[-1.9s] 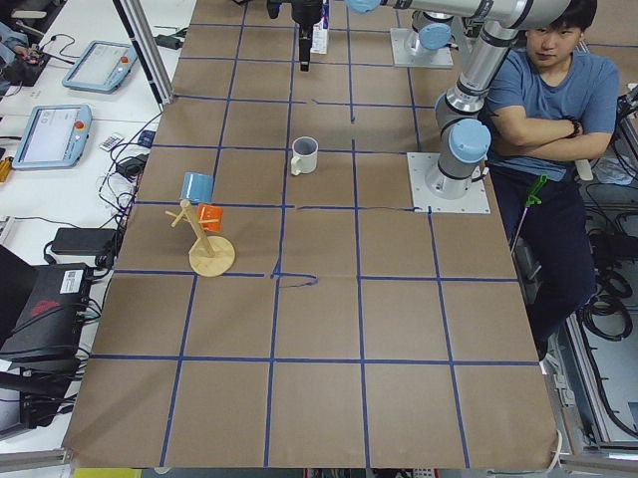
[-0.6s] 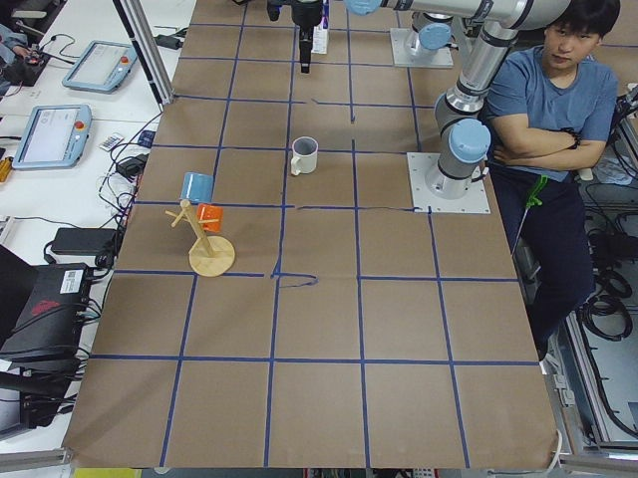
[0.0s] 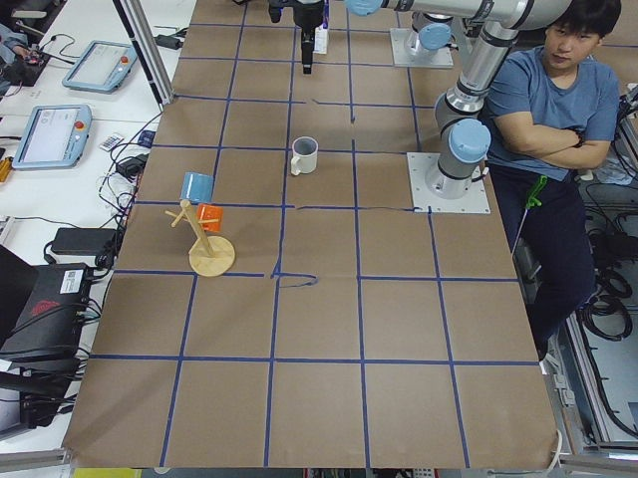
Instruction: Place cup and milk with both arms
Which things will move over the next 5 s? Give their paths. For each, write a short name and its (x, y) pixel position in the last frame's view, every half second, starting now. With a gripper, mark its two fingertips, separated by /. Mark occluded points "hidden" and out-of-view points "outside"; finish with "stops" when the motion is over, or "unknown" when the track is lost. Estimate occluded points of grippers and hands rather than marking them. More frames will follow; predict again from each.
white mug: (304, 155) (304, 155) (304, 155) (304, 155) (304, 155) (303, 156) (302, 156) (299, 144) (302, 125) (321, 101) (329, 92)
robot's left gripper: (308, 75)/(309, 55) (308, 76)/(309, 56) (308, 77)/(309, 57) (316, 99)/(319, 80) (311, 132)/(320, 114) (310, 153)/(321, 138) (311, 151)/(314, 148) (303, 141)/(303, 140) (308, 110)/(308, 109) (328, 86)/(328, 85) (332, 85)/(332, 84)
robot's right gripper: outside outside outside outside outside outside (321, 8)/outside (322, 9)/outside (318, 13)/(321, 1) (318, 13)/(320, 4) (318, 13)/(319, 8)

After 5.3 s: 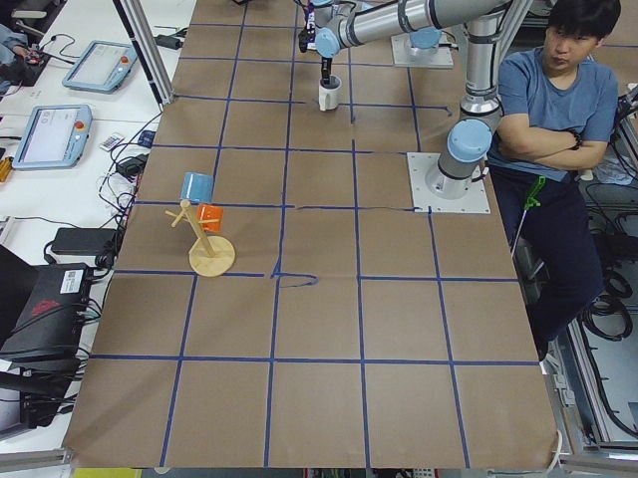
blue and white milk carton: (318, 28) (315, 33) (313, 39) (316, 48) (319, 58) (319, 61) (319, 65) stops
robot's left gripper: (327, 85)/(328, 79) (308, 78)/(310, 62) (296, 76)/(296, 57) (290, 84)/(289, 64) stops
robot's right gripper: (316, 11)/(317, 6) (312, 10)/(313, 5) (315, 25)/(315, 20) (318, 40)/(318, 35) (322, 46)/(321, 41) (322, 50)/(322, 44) (323, 52)/(323, 47) (322, 54)/(323, 43) (315, 43)/(316, 29) (314, 16)/(315, 3) (318, 2)/outside

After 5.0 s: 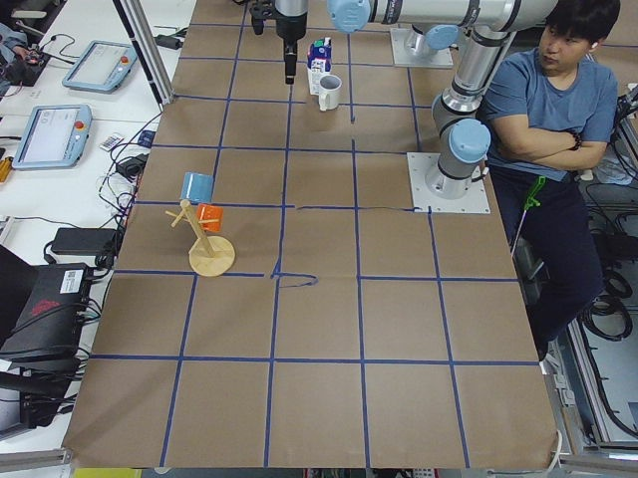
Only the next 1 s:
robot's right gripper: (318, 2)/outside outside outside

